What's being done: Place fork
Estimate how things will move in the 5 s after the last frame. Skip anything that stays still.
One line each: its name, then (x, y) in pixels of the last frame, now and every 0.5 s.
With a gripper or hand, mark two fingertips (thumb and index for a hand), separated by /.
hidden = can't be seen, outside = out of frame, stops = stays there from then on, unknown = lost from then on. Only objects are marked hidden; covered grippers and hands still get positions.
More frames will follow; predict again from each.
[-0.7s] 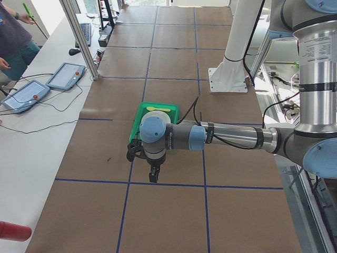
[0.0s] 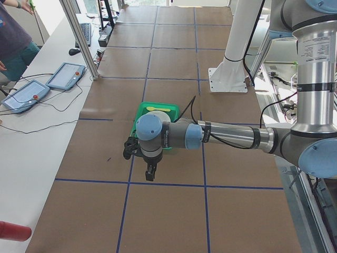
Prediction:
black robot gripper: (150, 181)/(151, 179) (146, 167)/(148, 165) (143, 153)/(144, 151) (143, 141)/(145, 139) (148, 133)/(150, 132) (154, 130)/(155, 129) (155, 131)/(157, 129) (156, 131)/(157, 129) (156, 130)/(157, 128) stops
human hand on the right: (33, 7)/(34, 13) (32, 8)/(33, 17) (31, 10)/(33, 20) (31, 6)/(33, 16) (32, 5)/(33, 14) (33, 13)/(33, 22) (33, 15)/(33, 20) stops

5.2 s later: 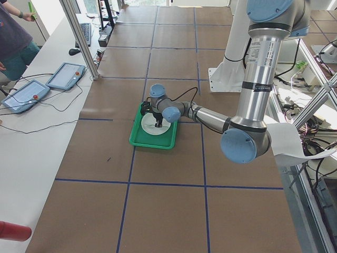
pale plastic fork: (156, 125) (155, 126) (153, 131) (152, 136) (151, 139) hidden hidden hidden hidden hidden hidden
black robot gripper: (158, 127)/(158, 125) (157, 128)/(158, 126) (155, 132)/(156, 131) (154, 138)/(155, 136) (151, 145)/(152, 143) (148, 155)/(149, 153) (145, 165)/(147, 163) (145, 175)/(146, 172) (148, 185)/(150, 182) stops

